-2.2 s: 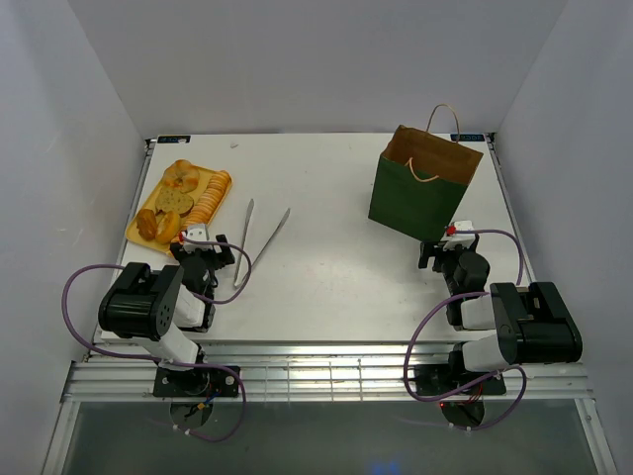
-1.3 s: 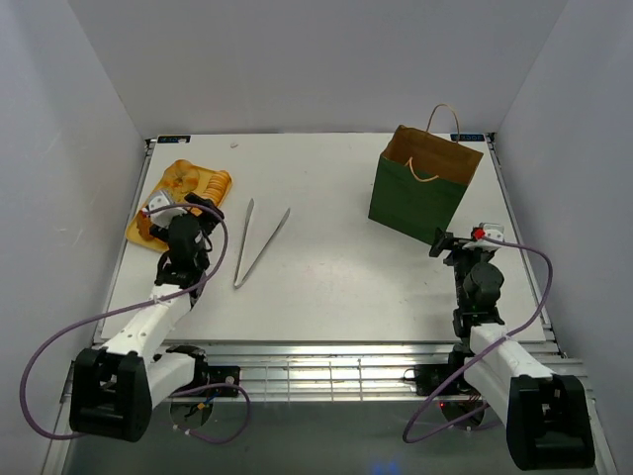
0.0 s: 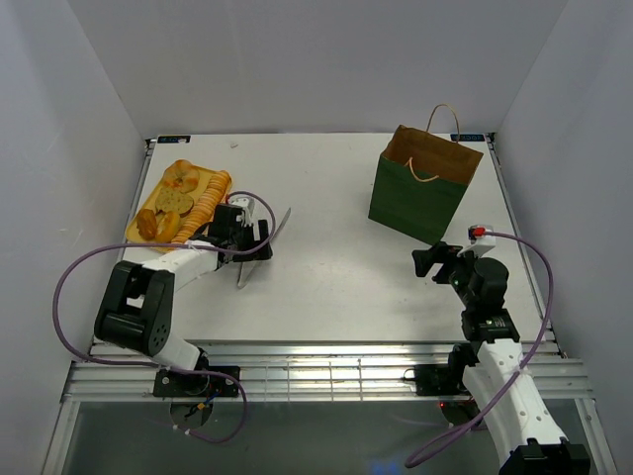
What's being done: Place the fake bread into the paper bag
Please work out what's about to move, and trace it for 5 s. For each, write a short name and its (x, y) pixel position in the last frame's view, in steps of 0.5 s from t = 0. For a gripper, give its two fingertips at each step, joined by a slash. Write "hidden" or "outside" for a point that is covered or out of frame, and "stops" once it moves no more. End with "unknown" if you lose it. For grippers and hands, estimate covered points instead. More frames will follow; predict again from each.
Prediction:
metal tongs: (257, 244) (258, 242) (266, 236) (271, 230) (272, 222) (269, 221) (265, 223) (257, 220) (248, 216) (244, 216) (240, 217)
green paper bag: (422, 184) (422, 184) (422, 184) (422, 184) (422, 184) (416, 187) (402, 192) (390, 194) (380, 192) stops
robot's left gripper: (243, 254)/(270, 253) (247, 249)/(267, 250) (250, 250)/(266, 250) (260, 239)/(276, 239) (257, 234)/(273, 234) (250, 236)/(265, 237) (248, 239)/(263, 239) (243, 236)/(258, 234) (234, 232)/(250, 229) (230, 233)/(246, 230) (225, 234)/(242, 230)
robot's right gripper: (415, 250)/(443, 253) (419, 248)/(448, 249) (433, 219)/(465, 223) (454, 161)/(490, 169) (456, 166)/(495, 172) (437, 188)/(466, 194) (415, 201)/(435, 209) (400, 205)/(417, 215) (379, 207)/(398, 218) (382, 193)/(396, 208) (374, 189)/(387, 210)

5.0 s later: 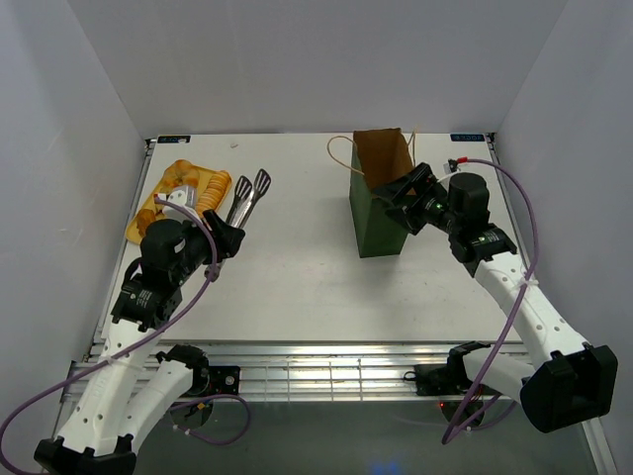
metal tongs: (239, 217) (228, 212) (215, 206) (202, 200) (206, 194) (208, 196) (206, 199) (204, 200) (198, 180) (205, 145) (235, 106)
long ridged bread loaf: (203, 209) (203, 211) (203, 213) (203, 215) (202, 215) (202, 216) (201, 216) (200, 215) (205, 192) (222, 155) (261, 113)
robot's left gripper: (225, 234)/(242, 230) (210, 231)/(230, 228) (187, 217)/(206, 213) (189, 208)/(208, 208) (189, 201)/(209, 202) (193, 202)/(213, 204) (196, 209)/(213, 209) (196, 208)/(210, 208) (187, 187)/(200, 186) (191, 167)/(204, 166) (212, 122)/(222, 124)
robot's right gripper: (373, 189)/(387, 210) (376, 209)/(399, 218) (389, 235)/(416, 235) (391, 244)/(419, 239) (391, 245)/(418, 240) (390, 247)/(417, 242) (390, 247)/(417, 241) (390, 247)/(417, 241) (394, 239)/(422, 236) (406, 215)/(439, 216) (405, 185)/(443, 189)

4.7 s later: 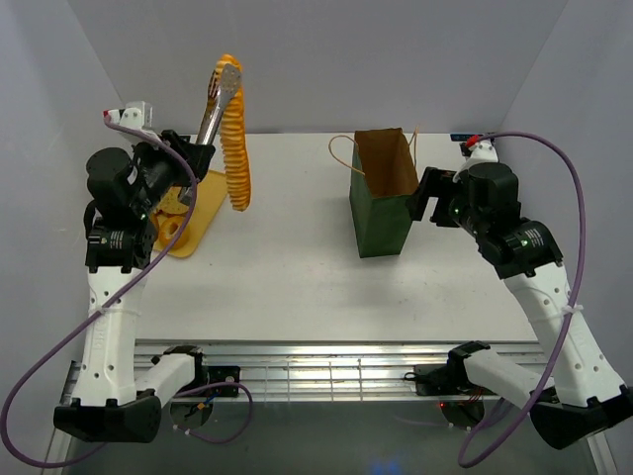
metal tongs: (212, 124) (254, 91) (331, 74) (368, 74) (378, 78) (384, 87) (380, 98) (376, 96) (378, 90) (376, 88) (361, 67)
long ridged bread loaf: (233, 134) (283, 95) (359, 84) (393, 86) (401, 89) (405, 95) (401, 105) (399, 101) (395, 161) (382, 184) (375, 189)
robot's left gripper: (200, 146)/(212, 146) (232, 111)/(238, 116) (320, 101)/(325, 106) (351, 97)/(357, 103) (360, 102)/(366, 107) (366, 103)/(371, 110) (365, 118)/(369, 125) (362, 111)/(366, 117) (362, 104)/(370, 116) (362, 108)/(369, 117) (338, 89)/(348, 99)
robot's right gripper: (409, 200)/(444, 204) (401, 180)/(436, 184) (402, 176)/(434, 180) (402, 176)/(428, 179) (403, 175)/(422, 178) (401, 176)/(418, 178) (399, 176)/(414, 178) (398, 176)/(413, 178) stops

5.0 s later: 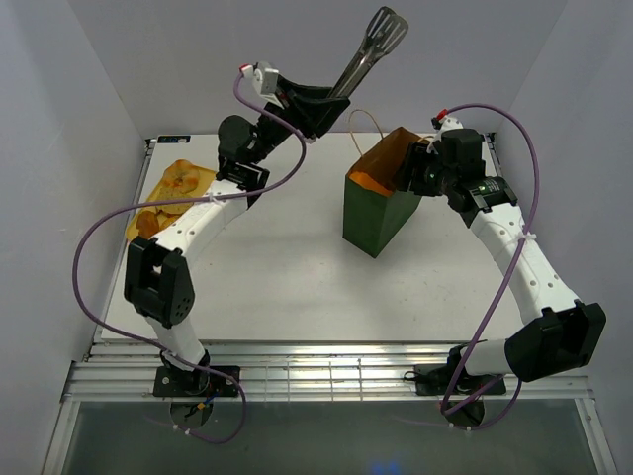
metal tongs: (360, 65) (256, 111) (225, 172) (206, 189) (181, 199) (172, 211) (168, 227) (170, 235) (172, 233) (175, 239) (174, 239)
green paper bag: (385, 193) (381, 194) (363, 208) (359, 214) stops
long ridged bread loaf: (375, 189) (373, 193) (358, 221) (357, 226) stops
robot's left gripper: (338, 89)/(348, 99) (242, 130)/(257, 131) (213, 189)/(231, 188) (196, 205)/(214, 201) (175, 208)/(191, 203) (169, 222)/(183, 216) (166, 246)/(182, 238) (166, 252)/(183, 245) (168, 246)/(185, 239) (175, 248)/(185, 244) (178, 246)/(183, 244)
robot's right gripper: (394, 178)/(414, 181) (399, 181)/(405, 182) (390, 184)/(391, 184) (385, 192)/(386, 192) (383, 194)/(384, 194) (381, 196)/(382, 196) (379, 202)/(380, 202) stops

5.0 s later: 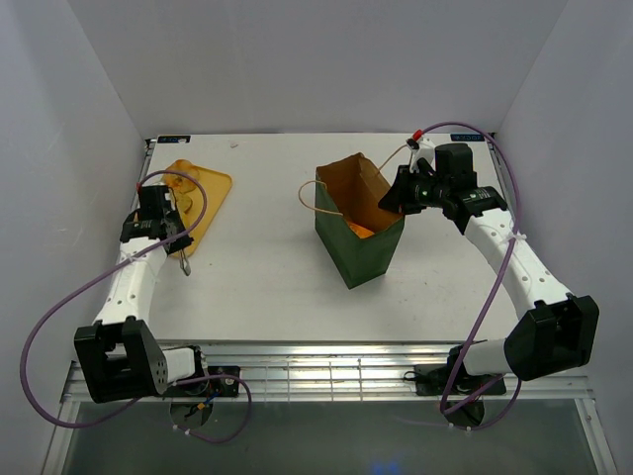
metal tongs: (174, 239) (173, 232) (179, 201) (196, 169) (234, 146) (269, 168) (292, 190) (298, 186) (281, 185) (255, 187) (229, 205)
golden bagel: hidden (181, 205) (190, 174) (219, 138) (273, 106) (320, 130) (346, 158) (345, 183) (350, 207) stops
robot's left gripper: (178, 245)/(183, 243) (178, 238)/(183, 236) (179, 213)/(184, 210) (196, 181)/(201, 178) (231, 157)/(234, 156) (266, 180)/(269, 179) (289, 203)/(291, 202) (290, 199)/(295, 198) (286, 199)/(293, 196) (243, 198)/(254, 197) (220, 220)/(233, 217)
robot's right gripper: (379, 203)/(381, 203) (379, 204)/(381, 203) (380, 204)/(381, 204) (381, 204)/(382, 204) (381, 203)/(383, 202) (383, 202)/(384, 202) (384, 203)/(385, 203) (384, 203)/(385, 203) (384, 203)/(386, 203) (374, 204)/(396, 203) (378, 199)/(405, 195)

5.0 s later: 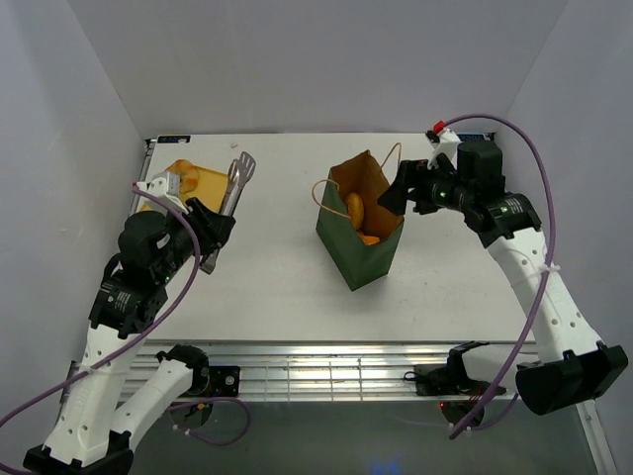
metal tongs: (228, 206) (226, 211) (211, 225) (176, 228) (159, 224) (154, 224) (152, 227) (153, 230) (150, 219) (197, 203) (254, 194)
brown croissant: hidden hidden (147, 226) (147, 226) hidden hidden hidden hidden hidden (229, 162) (278, 155)
robot's left gripper: (220, 220)/(233, 217) (218, 225)/(231, 221) (204, 238)/(218, 233) (177, 242)/(192, 235) (148, 243)/(163, 236) (145, 242)/(163, 235) (145, 244)/(163, 237) (151, 245)/(162, 240) (148, 230)/(157, 225) (183, 206)/(191, 203) (247, 207)/(254, 207)
robot's right gripper: (379, 199)/(407, 195) (401, 231)/(429, 223) (390, 265)/(413, 258) (387, 274)/(408, 263) (382, 281)/(401, 268) (382, 281)/(401, 267) (382, 281)/(402, 266) (384, 280)/(405, 265) (385, 277)/(408, 264) (393, 278)/(418, 267) (395, 279)/(421, 272)

